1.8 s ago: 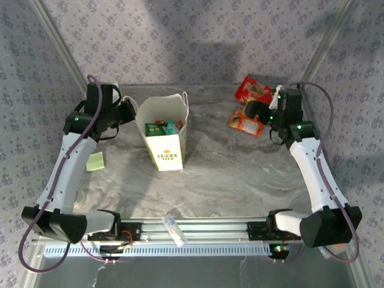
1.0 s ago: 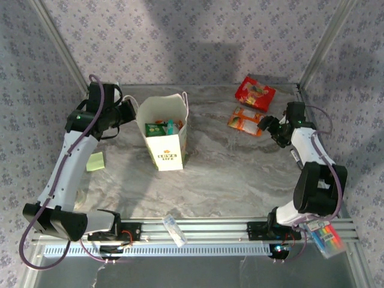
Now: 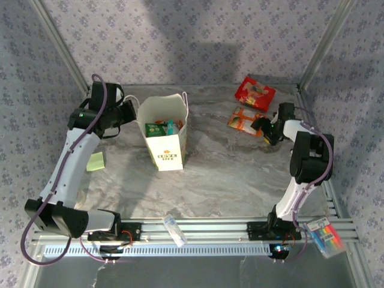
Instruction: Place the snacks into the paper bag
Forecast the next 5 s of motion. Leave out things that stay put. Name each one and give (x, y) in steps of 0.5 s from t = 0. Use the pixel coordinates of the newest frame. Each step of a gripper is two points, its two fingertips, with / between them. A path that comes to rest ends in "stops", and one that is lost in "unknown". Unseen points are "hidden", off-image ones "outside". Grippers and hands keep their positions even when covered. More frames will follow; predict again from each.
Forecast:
orange snack packet: (247, 121) (247, 121) (246, 121) (245, 121) (243, 122) (243, 127) (243, 130) (243, 124) (243, 118) (242, 108) (239, 100)
robot's right gripper: (253, 128)/(264, 138) (251, 122)/(261, 132) (248, 121)/(257, 129) (249, 125)/(252, 127) (251, 126)/(252, 127) (251, 131)/(252, 131) (252, 133)/(252, 134) (253, 133)/(254, 133) (251, 120)/(252, 121) (249, 112)/(250, 112) (247, 104)/(247, 104)

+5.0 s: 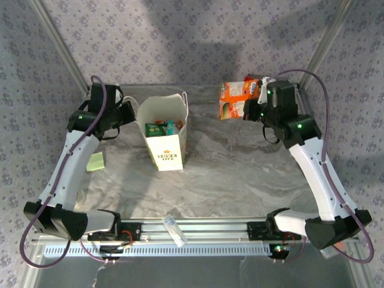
orange snack packet: (239, 100) (227, 86) (209, 78) (192, 70) (169, 70) (151, 82) (154, 92) (161, 99) (166, 107) (167, 114) (167, 115)
robot's right gripper: (247, 104)/(247, 105) (236, 93)/(237, 93) (224, 83)/(225, 83) (205, 76)/(206, 76) (188, 73)/(188, 73) (164, 83)/(165, 83) (168, 91)/(168, 90) (175, 90)/(176, 90) (176, 97)/(176, 96) (176, 100)/(177, 100) (173, 102)/(174, 100)

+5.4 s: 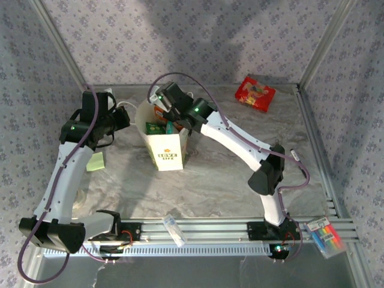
robot's left gripper: (124, 117)/(125, 116) (125, 117)/(126, 116) (125, 117)/(126, 116) (125, 116)/(126, 115) (126, 115)/(127, 114) (127, 113)/(128, 113) (129, 111)/(130, 110) stops
robot's right gripper: (171, 108)/(177, 97) (180, 102)/(192, 89) (207, 105)/(223, 93) (250, 107)/(271, 106) (270, 115)/(287, 121) (267, 118)/(282, 126) (261, 110)/(275, 118) (261, 101)/(275, 110) (259, 98)/(273, 107) (258, 98)/(270, 107) (257, 100)/(267, 107)

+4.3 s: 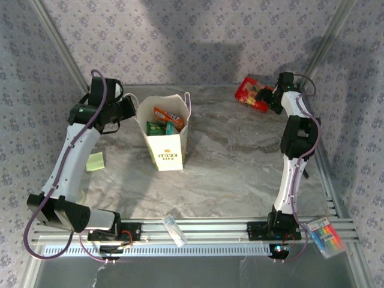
red candy packet: (255, 94) (253, 95) (252, 96) (250, 98) (240, 116) (229, 132) (229, 137) (230, 141) stops
robot's right gripper: (258, 99)/(271, 108) (257, 100)/(268, 108) (260, 103)/(263, 105) (258, 109)/(258, 109) (251, 125)/(251, 126) (242, 138)/(242, 138) (240, 151)/(245, 151) (234, 150)/(251, 154) (231, 154)/(249, 160) (231, 150)/(248, 158) (229, 148)/(245, 156)

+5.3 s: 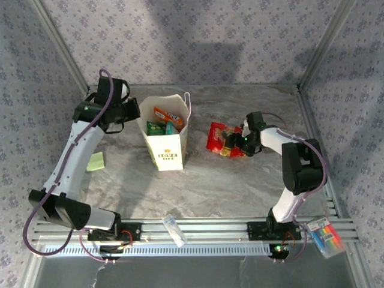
red candy packet: (226, 140) (220, 137) (224, 130) (228, 123) (231, 116) (227, 104) (215, 95) (194, 89) (173, 83) (163, 96) (164, 108)
robot's left gripper: (135, 111)/(136, 111) (134, 111)/(136, 111) (132, 111)/(134, 111) (132, 112)/(133, 111) (132, 111)/(133, 111) (131, 112)/(132, 112) (130, 112)/(131, 111) (127, 113)/(128, 113) (125, 113)/(126, 113) stops
robot's right gripper: (226, 147)/(238, 152) (228, 146)/(231, 147) (234, 144)/(236, 145) (236, 133)/(238, 133) (240, 126)/(242, 125) (236, 116)/(238, 115) (225, 109)/(227, 108) (200, 96)/(202, 95) (185, 89)/(187, 88) (179, 100)/(181, 99) (175, 111)/(177, 110)

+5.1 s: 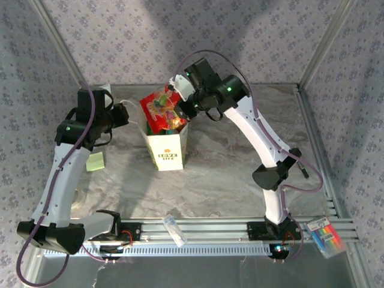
red candy packet: (164, 110) (164, 117) (165, 122) stops
robot's right gripper: (177, 112)/(178, 110) (177, 117)/(179, 115) (178, 123)/(178, 121) (174, 130)/(175, 128) (174, 129)/(174, 127) (172, 133)/(172, 125) (167, 114)/(169, 104) (166, 117)/(166, 116) (167, 121)/(167, 120) (162, 118)/(162, 116) (162, 109)/(167, 100)

